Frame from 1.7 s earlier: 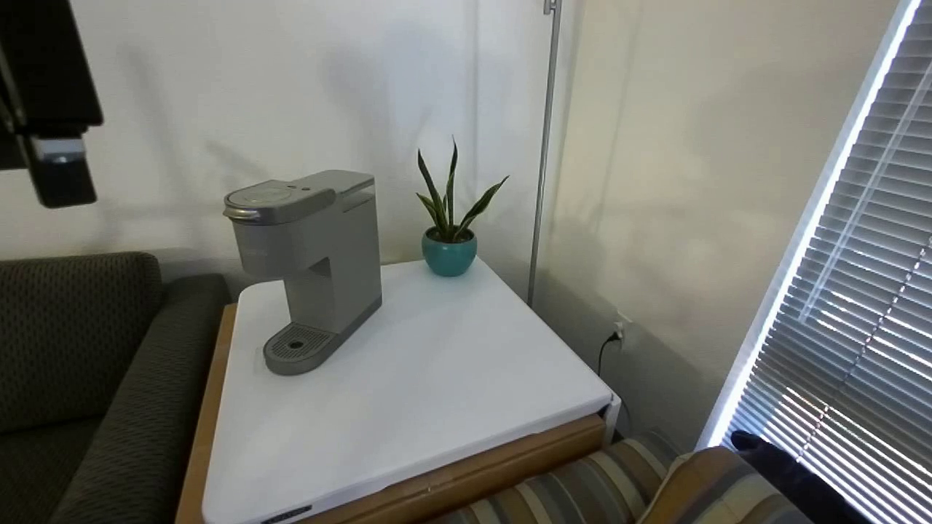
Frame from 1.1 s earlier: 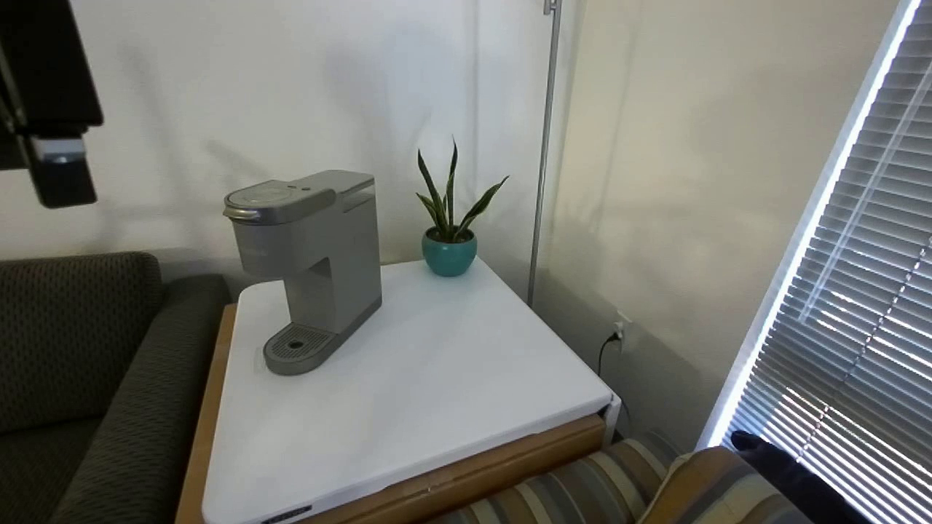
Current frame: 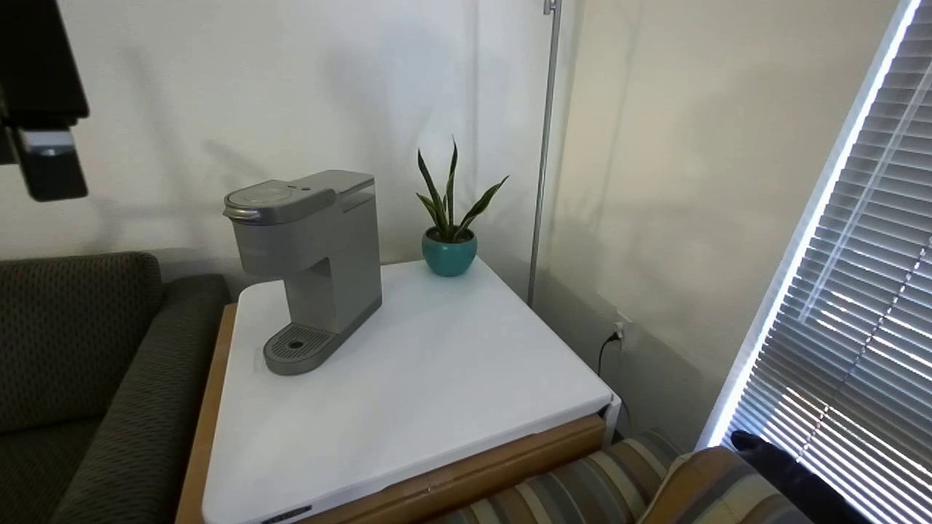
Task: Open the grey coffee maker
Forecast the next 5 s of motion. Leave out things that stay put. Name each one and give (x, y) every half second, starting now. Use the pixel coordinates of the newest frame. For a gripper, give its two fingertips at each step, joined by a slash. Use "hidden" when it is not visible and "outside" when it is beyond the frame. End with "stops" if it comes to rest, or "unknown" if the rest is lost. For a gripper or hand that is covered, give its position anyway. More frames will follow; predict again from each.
gripper: (72, 195)/(18, 165) (113, 216)/(51, 185) (130, 217)/(72, 186) (148, 209)/(133, 176) (150, 203)/(153, 167) (156, 224)/(174, 177) (175, 234)/(193, 181) (183, 257)/(203, 198) (211, 237)/(220, 185) (230, 231)/(236, 183) (208, 238)/(224, 185)

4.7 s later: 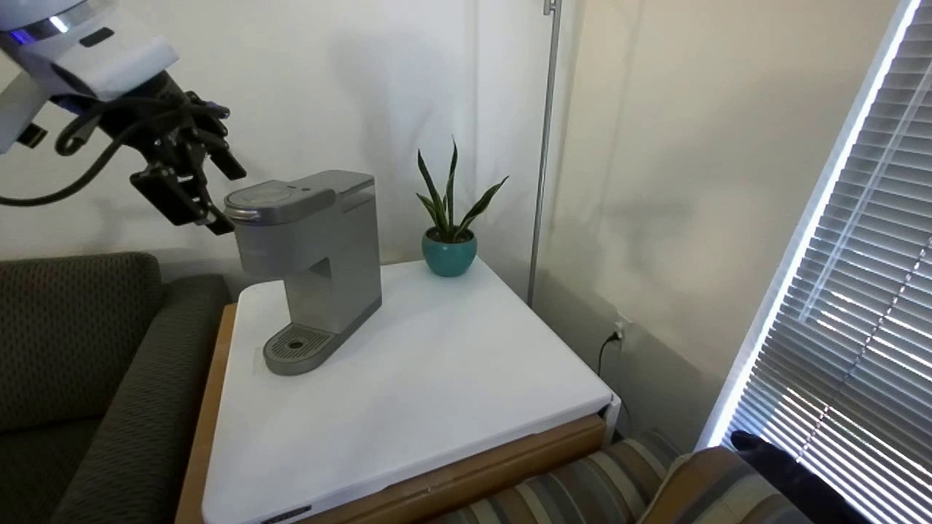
gripper: (229, 226)/(237, 177) (199, 244)/(218, 191) (196, 237)/(213, 182) (195, 234)/(212, 180) (197, 225)/(216, 169) (191, 238)/(212, 180) (207, 254)/(231, 195) (211, 259)/(234, 200) (215, 247)/(239, 188) (210, 222)/(231, 164) (191, 231)/(215, 174)

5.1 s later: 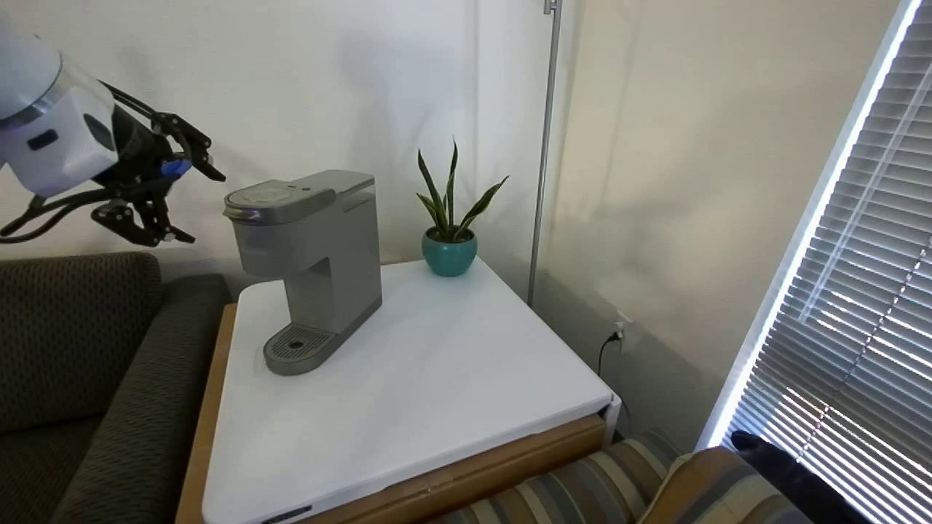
gripper: (189, 235)/(214, 178) (216, 238)/(235, 198) (225, 229)/(237, 203) (229, 218)/(231, 212) (229, 216)/(231, 212) (222, 228)/(239, 192) (208, 227)/(235, 169) (205, 234)/(233, 178) (212, 244)/(240, 189) (234, 232)/(252, 195) (245, 214)/(251, 199)

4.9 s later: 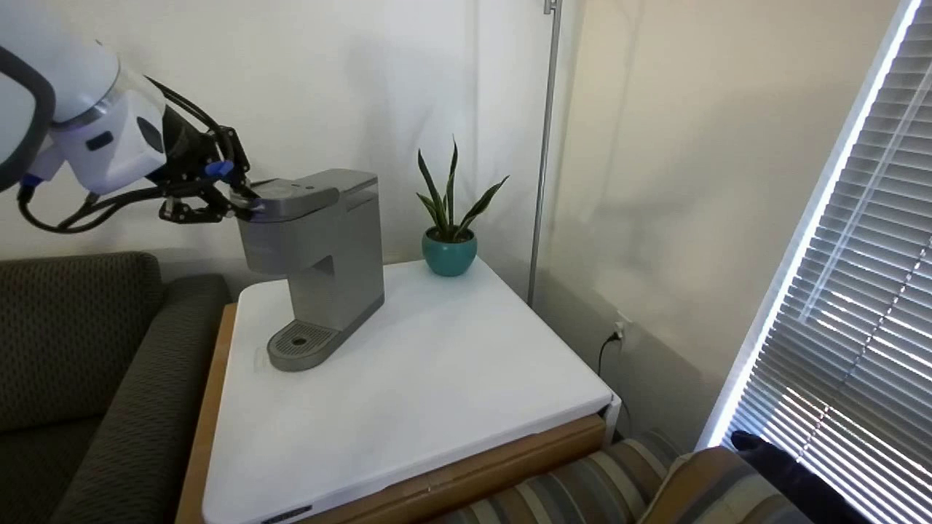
grey coffee maker: (313, 262) (313, 262) (312, 265) (308, 268) (306, 269) (301, 270) stops
gripper: (245, 215)/(252, 199) (245, 213)/(251, 199) (249, 216)/(255, 201) (249, 220)/(254, 205) (253, 215)/(257, 201) (250, 190)/(255, 178) (248, 155)/(253, 146) (249, 107)/(253, 100) (250, 107)/(254, 100) (248, 110)/(255, 98) (249, 109)/(273, 84)

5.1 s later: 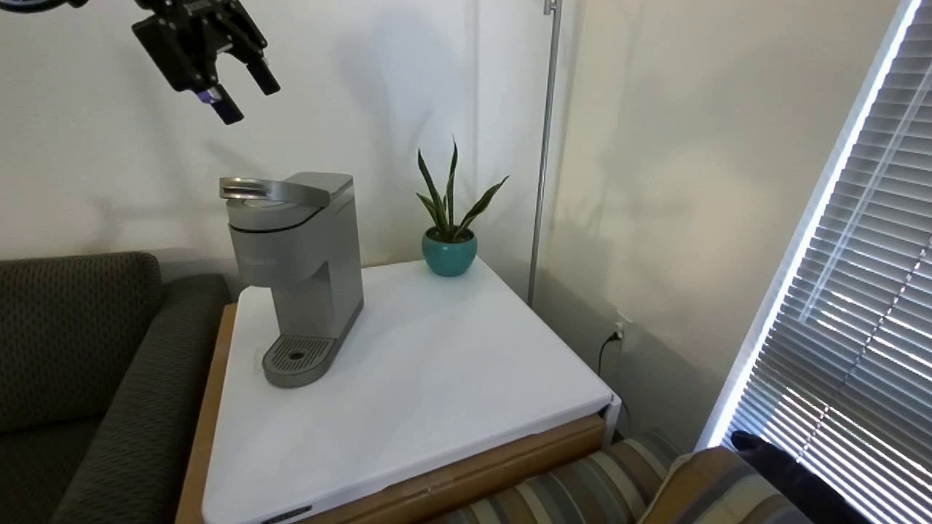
gripper: (240, 118)/(271, 91) (205, 167)/(248, 137) (185, 205)/(235, 173) (184, 230)/(227, 203) (212, 225)/(224, 216) (232, 219)/(232, 219) (238, 218)/(238, 218) (243, 210)/(243, 209) (245, 195)/(245, 195) (247, 182)/(247, 181) (252, 171)/(252, 170)

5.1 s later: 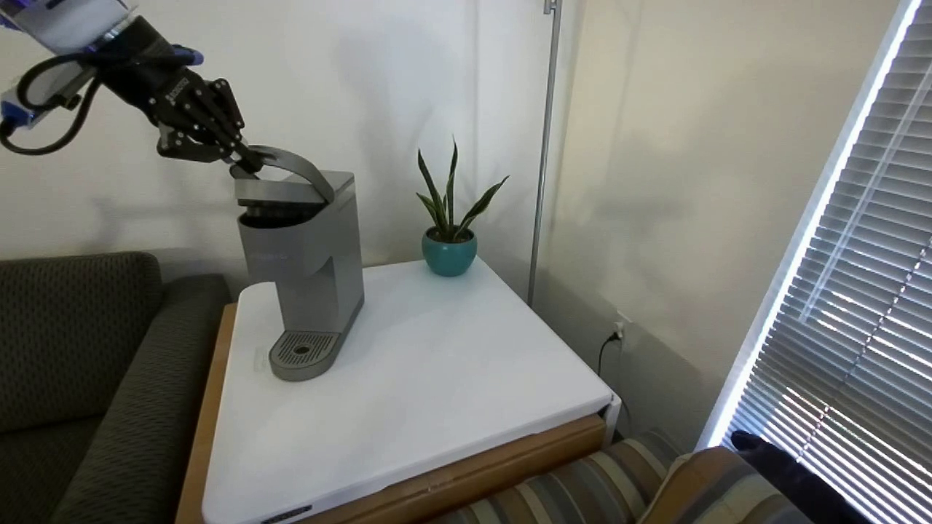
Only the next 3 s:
gripper: (254, 168)/(254, 167) (260, 155)/(260, 155) (268, 126)/(268, 125) (270, 104)/(270, 104) (277, 131)/(282, 109) (268, 135)/(279, 93) (221, 107)/(249, 71)

